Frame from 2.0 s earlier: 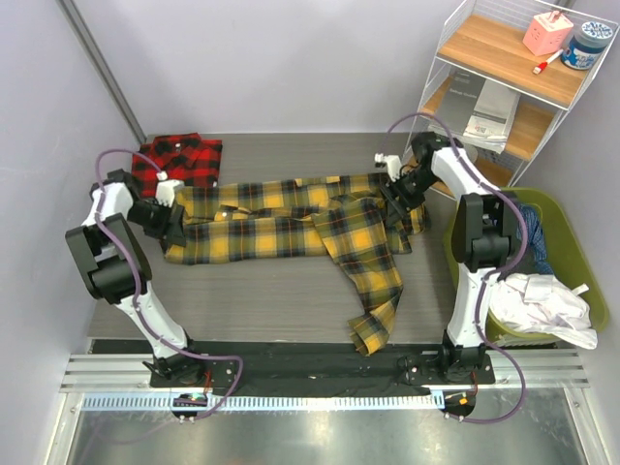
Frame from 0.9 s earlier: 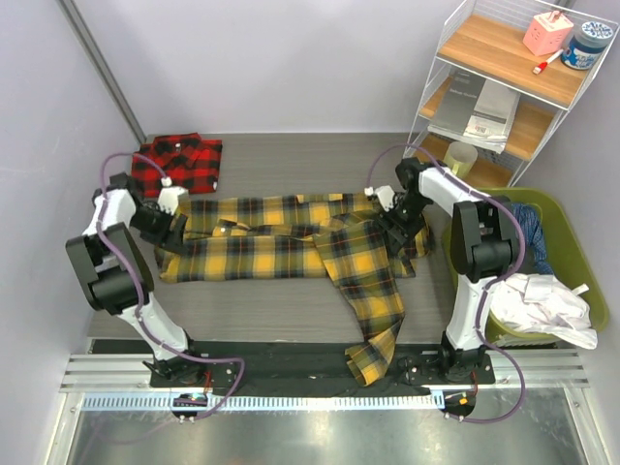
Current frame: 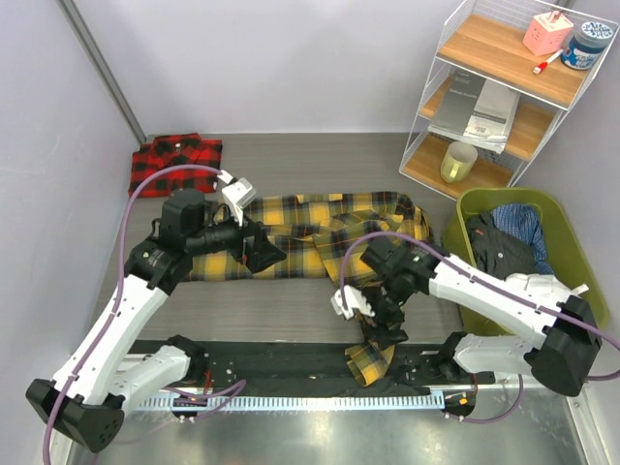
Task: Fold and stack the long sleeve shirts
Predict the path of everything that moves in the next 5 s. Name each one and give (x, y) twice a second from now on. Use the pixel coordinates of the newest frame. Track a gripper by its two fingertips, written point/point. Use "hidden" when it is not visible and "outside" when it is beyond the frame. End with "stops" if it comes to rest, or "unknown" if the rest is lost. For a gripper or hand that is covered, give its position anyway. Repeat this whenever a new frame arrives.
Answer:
yellow plaid long sleeve shirt: (307, 252) (304, 249) (301, 246) (298, 242) (296, 240) (295, 235) (296, 227) (296, 226) (296, 230) (293, 235) (292, 235)
robot's left gripper: (266, 232)/(287, 253) (254, 246)/(276, 262) (255, 250)/(276, 266) (283, 250)/(294, 271) (300, 249)/(306, 260) (271, 174)/(271, 174) (284, 117)/(284, 117) (295, 97)/(295, 97) (285, 153)/(285, 153) (239, 209)/(239, 209) (218, 207)/(218, 207)
robot's right gripper: (379, 348)/(364, 318) (381, 359)/(365, 338) (352, 319)/(351, 318) (327, 260)/(327, 259) (320, 248)/(319, 248) (331, 206)/(339, 182) (362, 205)/(371, 194) (358, 216)/(365, 209) (364, 209)/(373, 202) (368, 218)/(376, 210) (371, 226)/(380, 216)

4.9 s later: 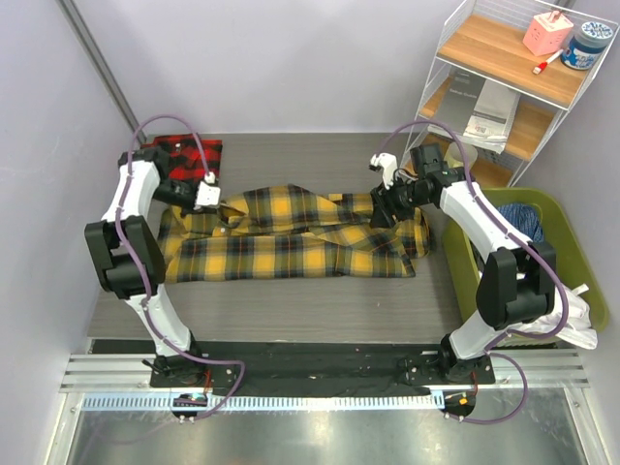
yellow plaid long sleeve shirt: (293, 235) (292, 234) (292, 237) (292, 237) (292, 237) (288, 241) (280, 247) stops
robot's left gripper: (220, 213)/(220, 213) (218, 186)/(218, 186) (201, 202)/(201, 202) (187, 216)/(187, 226) (196, 222)/(196, 237) (202, 258)/(202, 264) (203, 236)/(205, 252) (292, 197)/(295, 211) (315, 215)/(316, 227) (315, 223)/(315, 224) (313, 210)/(313, 210)
robot's right gripper: (371, 225)/(379, 215) (375, 231)/(384, 220) (375, 233)/(385, 221) (373, 236)/(383, 224) (357, 249)/(365, 238) (362, 258)/(370, 248) (365, 238)/(374, 226) (395, 247)/(405, 239) (391, 251)/(397, 246) (392, 248)/(392, 248) (392, 234)/(392, 234)

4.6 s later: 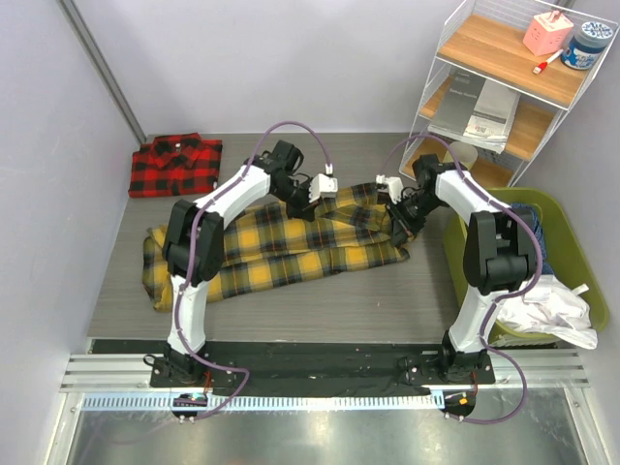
yellow plaid long sleeve shirt: (278, 246) (279, 246) (279, 245) (279, 245) (276, 242) (267, 233) (265, 226) (290, 229) (325, 240) (325, 240) (321, 269)
robot's left gripper: (314, 220)/(314, 220) (311, 209)/(311, 209) (297, 206)/(301, 217) (212, 171)/(236, 191) (206, 208)/(230, 224) (195, 254)/(213, 276) (218, 266)/(225, 281) (271, 279)/(274, 292) (307, 258)/(314, 276) (236, 233)/(254, 243) (225, 242)/(245, 249)
robot's right gripper: (392, 244)/(393, 244) (391, 226)/(391, 226) (397, 238)/(398, 237) (391, 223)/(408, 210) (354, 248)/(363, 238) (330, 188)/(341, 174) (331, 165)/(350, 146) (360, 175)/(380, 163) (355, 199)/(371, 189) (315, 219)/(327, 207) (306, 272)/(306, 254)

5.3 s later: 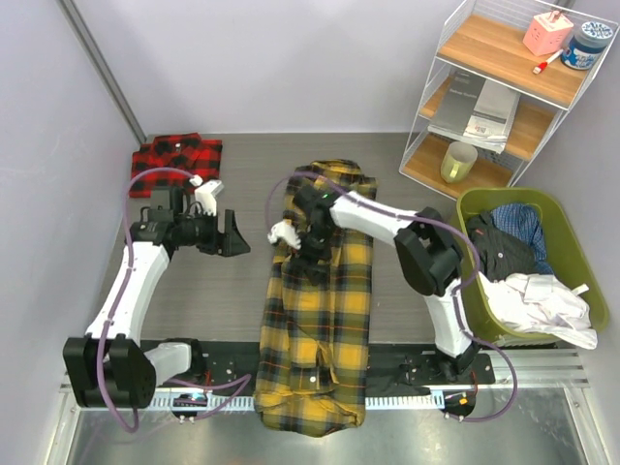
yellow plaid long sleeve shirt: (318, 298) (318, 298) (316, 276) (312, 250) (312, 247) (312, 247) (312, 247) (312, 247) (313, 248) (313, 243) (314, 218)
robot's left gripper: (231, 244)/(250, 248) (288, 254)/(296, 255) (280, 235)/(284, 234) (277, 212)/(285, 209) (248, 183)/(268, 204) (255, 291)/(253, 327) (267, 305)/(256, 341) (276, 326)/(260, 358) (272, 337)/(272, 338) (273, 330)/(273, 331) (280, 282)/(280, 282)
robot's right gripper: (314, 283)/(313, 265) (355, 247)/(362, 242) (342, 224)/(348, 222) (334, 202)/(343, 197) (353, 185)/(374, 161) (360, 316)/(355, 280) (366, 344)/(348, 314) (362, 349)/(349, 333) (351, 338)/(351, 337) (351, 323)/(351, 322) (351, 266)/(351, 265)

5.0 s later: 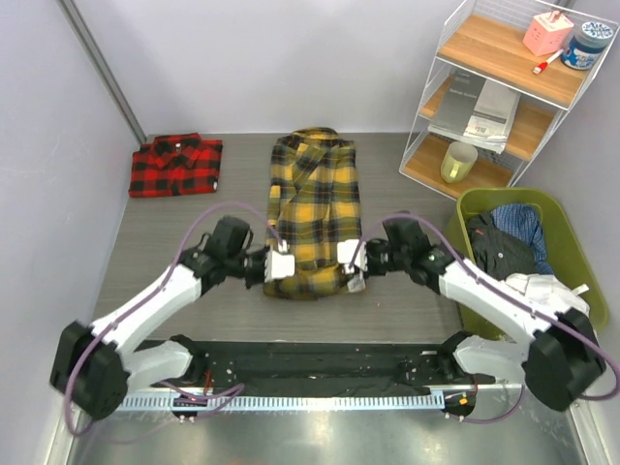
yellow plaid long sleeve shirt: (314, 215) (314, 207) (314, 199) (314, 199) (314, 199) (315, 201) (315, 202) stops
robot's left gripper: (281, 276)/(281, 276) (289, 215)/(289, 216) (287, 209)/(289, 214) (249, 180)/(267, 190) (296, 238)/(306, 234) (295, 248)/(306, 240) (300, 255)/(311, 250) (283, 279)/(295, 271) (298, 222)/(307, 219) (291, 220)/(300, 214) (295, 225)/(308, 221)
robot's right gripper: (350, 262)/(350, 261) (349, 212)/(349, 211) (349, 218)/(351, 196) (361, 187)/(373, 171) (325, 232)/(330, 231) (343, 250)/(349, 253) (324, 249)/(330, 250) (336, 278)/(342, 281) (324, 215)/(329, 215) (335, 216)/(341, 218) (329, 221)/(342, 221)

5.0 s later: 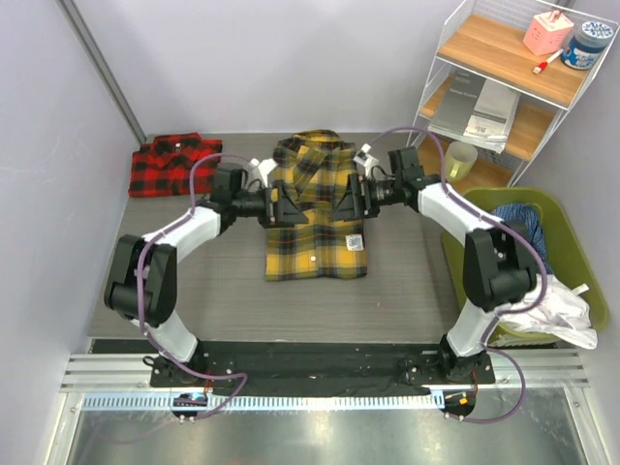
yellow plaid long sleeve shirt: (315, 206) (315, 206) (315, 206) (315, 207) (315, 207) (316, 206) (315, 210) (315, 216) (314, 221) (314, 223) (318, 239)
robot's left gripper: (295, 225)/(308, 221) (298, 263)/(308, 249) (292, 275)/(303, 263) (283, 273)/(293, 261) (291, 213)/(299, 197) (293, 218)/(303, 202) (279, 230)/(291, 216) (269, 241)/(286, 272) (297, 290)/(296, 314) (302, 292)/(301, 294) (307, 300)/(307, 300)
robot's right gripper: (329, 221)/(342, 221) (333, 258)/(342, 270) (335, 268)/(347, 279) (351, 258)/(363, 271) (298, 212)/(305, 226) (303, 218)/(309, 234) (301, 235)/(308, 249) (296, 215)/(307, 214) (313, 244)/(317, 242) (313, 246)/(316, 244) (316, 269)/(320, 266)

